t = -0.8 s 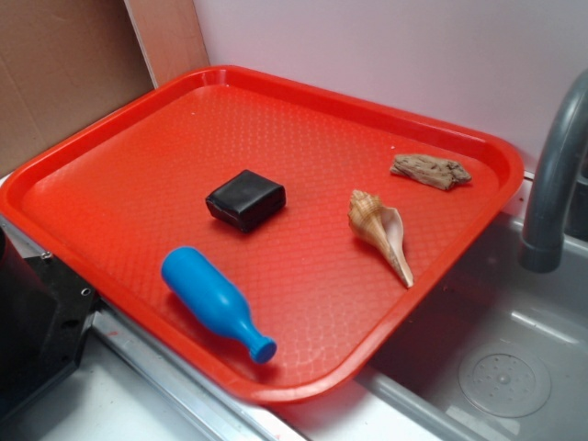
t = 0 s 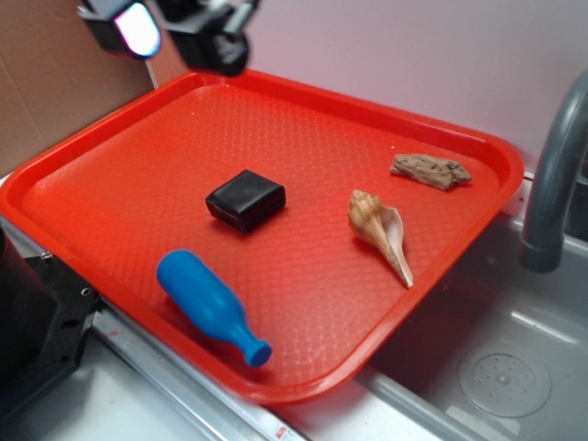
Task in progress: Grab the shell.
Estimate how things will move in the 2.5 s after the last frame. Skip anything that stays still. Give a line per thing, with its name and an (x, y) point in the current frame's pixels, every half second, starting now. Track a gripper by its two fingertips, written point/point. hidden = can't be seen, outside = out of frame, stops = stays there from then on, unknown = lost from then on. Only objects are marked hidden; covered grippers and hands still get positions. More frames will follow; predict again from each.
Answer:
tan spiral seashell: (379, 230) (379, 230) (379, 230) (379, 230) (378, 230) (364, 224)
robot's right gripper: (144, 50)/(209, 61) (242, 107)/(318, 105) (268, 129)/(346, 130) (343, 202)/(427, 201) (343, 239)/(422, 243) (348, 245)/(398, 249)

